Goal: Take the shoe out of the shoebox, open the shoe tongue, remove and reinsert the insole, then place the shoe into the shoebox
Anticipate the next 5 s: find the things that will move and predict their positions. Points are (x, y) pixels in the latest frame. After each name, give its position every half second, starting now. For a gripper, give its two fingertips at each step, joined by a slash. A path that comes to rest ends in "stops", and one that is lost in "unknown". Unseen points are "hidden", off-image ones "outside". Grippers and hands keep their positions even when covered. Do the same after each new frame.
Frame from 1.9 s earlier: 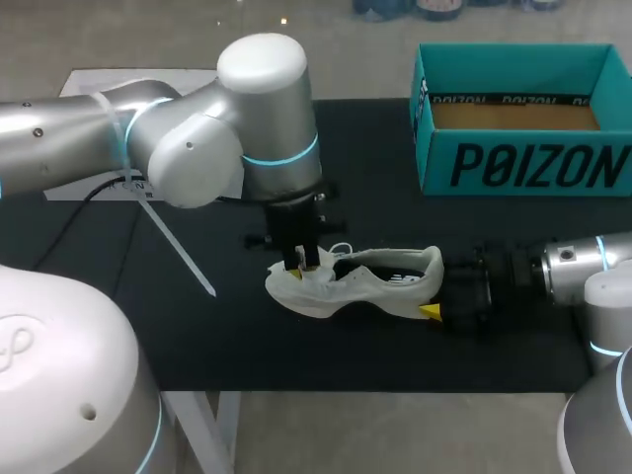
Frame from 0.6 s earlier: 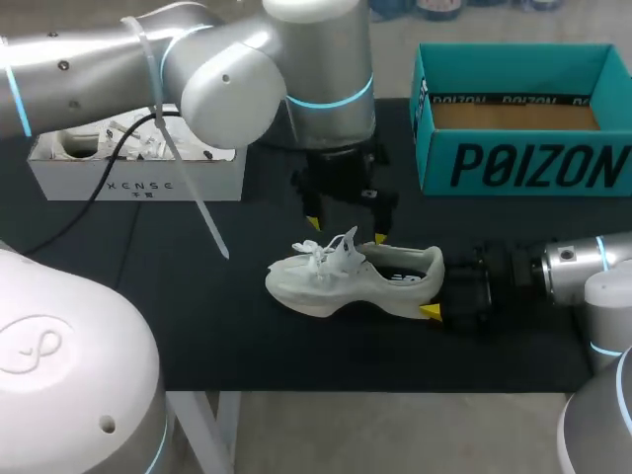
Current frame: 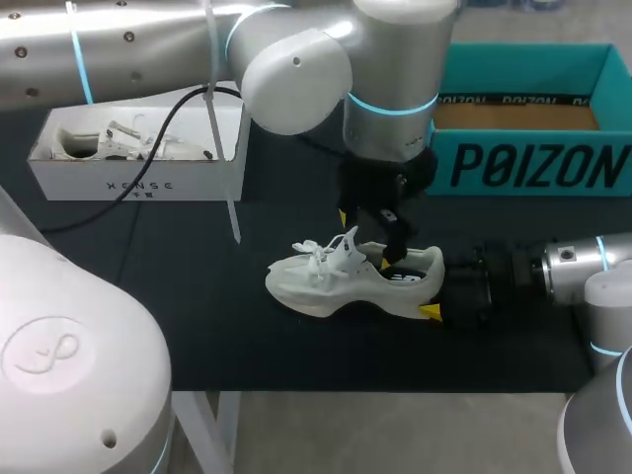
robot's left gripper: (352, 229)/(387, 265) (364, 226)/(382, 270) (366, 225)/(376, 267) (386, 242)/(390, 280) (392, 260)/(391, 270) (391, 270)/(391, 270) (387, 288)/(387, 288) (381, 297)/(381, 298) (386, 281)/(380, 308) (386, 288)/(382, 307) (386, 295)/(385, 305)

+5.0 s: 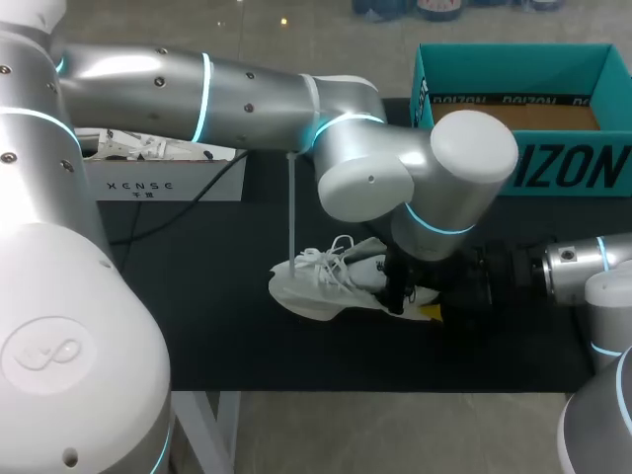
robot's left gripper: (386, 294)/(385, 304) (383, 293)/(383, 297) (385, 283)/(385, 283) (379, 268)/(379, 268) (359, 263)/(359, 263) (328, 251)/(328, 251) (303, 263)/(303, 263) (325, 248)/(325, 248) (362, 254)/(362, 254) (390, 265)/(390, 265) (390, 281)/(390, 281)

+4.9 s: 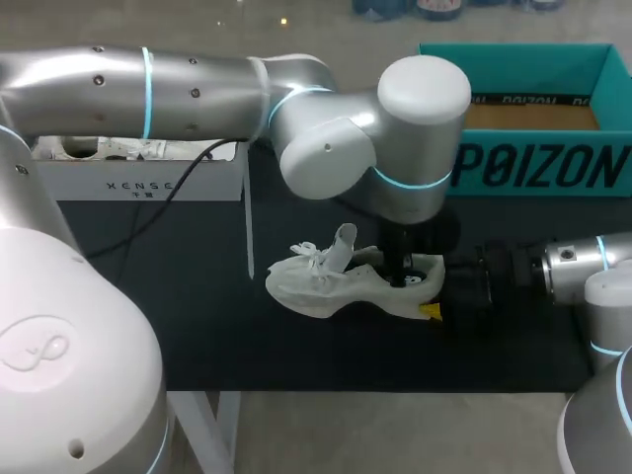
blue and black insole: (355, 283) (355, 283) (355, 283) (355, 283) (355, 283) (355, 283) (355, 281) (357, 278) (359, 274) (369, 276) (386, 278)
robot's left gripper: (391, 279)/(391, 279) (391, 284)/(391, 286) (389, 282)/(389, 290) (386, 290)/(385, 300) (387, 292)/(386, 296) (386, 288)/(386, 293) (388, 279)/(388, 280) (384, 269)/(384, 270) (378, 266)/(379, 267) (389, 274)/(389, 275) (407, 279)/(407, 281)

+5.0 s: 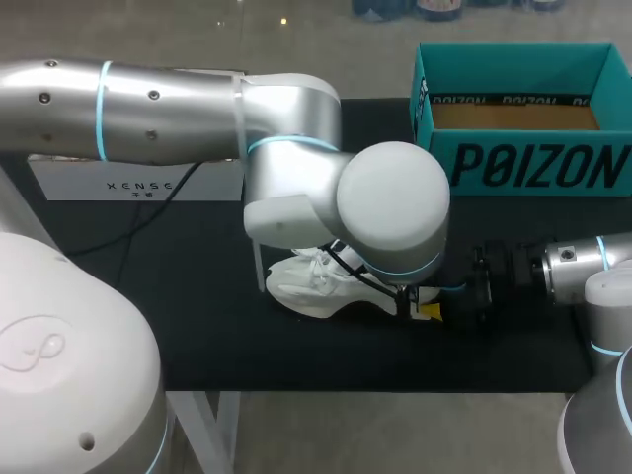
blue and black insole: (386, 278) (386, 278) (385, 275) (389, 270) (396, 252) (407, 216) (405, 141) (395, 115) (390, 106) (373, 75) (369, 53)
robot's left gripper: (407, 279)/(407, 281) (407, 277)/(407, 285) (401, 269)/(401, 280) (402, 271)/(402, 274) (420, 263)/(421, 265) (425, 200)/(426, 202) (415, 125)/(416, 127) (395, 97)/(395, 100) (396, 96)/(397, 98) (368, 52)/(368, 54) (357, 21)/(357, 22)

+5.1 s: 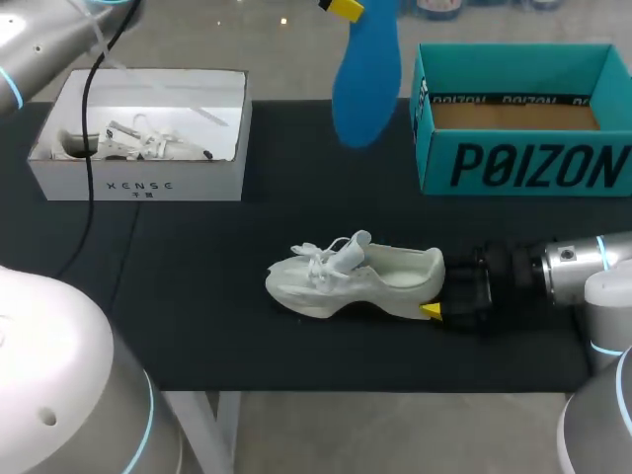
blue and black insole: (369, 49) (369, 37) (371, 41) (372, 46) (372, 47) (372, 46) (372, 46) (372, 46) (370, 43) (361, 34) (357, 42)
robot's left gripper: (359, 16)/(359, 17) outside (359, 4)/(358, 4) (358, 4)/(358, 4) (358, 4)/(358, 4) (358, 4)/(358, 4) (359, 4)/(358, 4) (359, 4)/(358, 4) (359, 4)/(358, 4) outside outside
robot's right gripper: (421, 310)/(421, 275) (421, 310)/(421, 275) (421, 310)/(421, 275) (426, 306)/(426, 265) (461, 292)/(460, 251) (473, 270)/(470, 226) (465, 262)/(458, 217) (463, 260)/(455, 215) stops

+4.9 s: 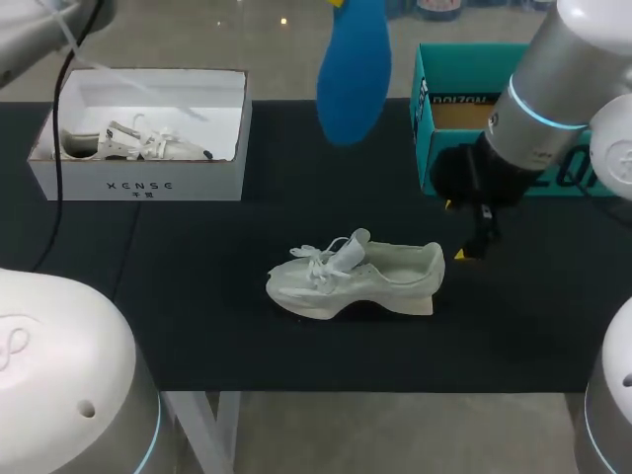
white sneaker: (355, 279) (355, 279) (355, 279) (355, 279) (355, 279) (355, 280) (362, 280) (389, 261) (411, 253) (412, 251) (425, 245)
robot's right gripper: (462, 259)/(453, 213) (454, 249)/(447, 204) (412, 247)/(407, 204) (402, 265)/(399, 223) (402, 276)/(399, 237) (401, 267)/(400, 255) (401, 260)/(401, 258) (430, 232)/(430, 230) (452, 222)/(452, 219) (452, 221)/(452, 219) (467, 225)/(467, 223)

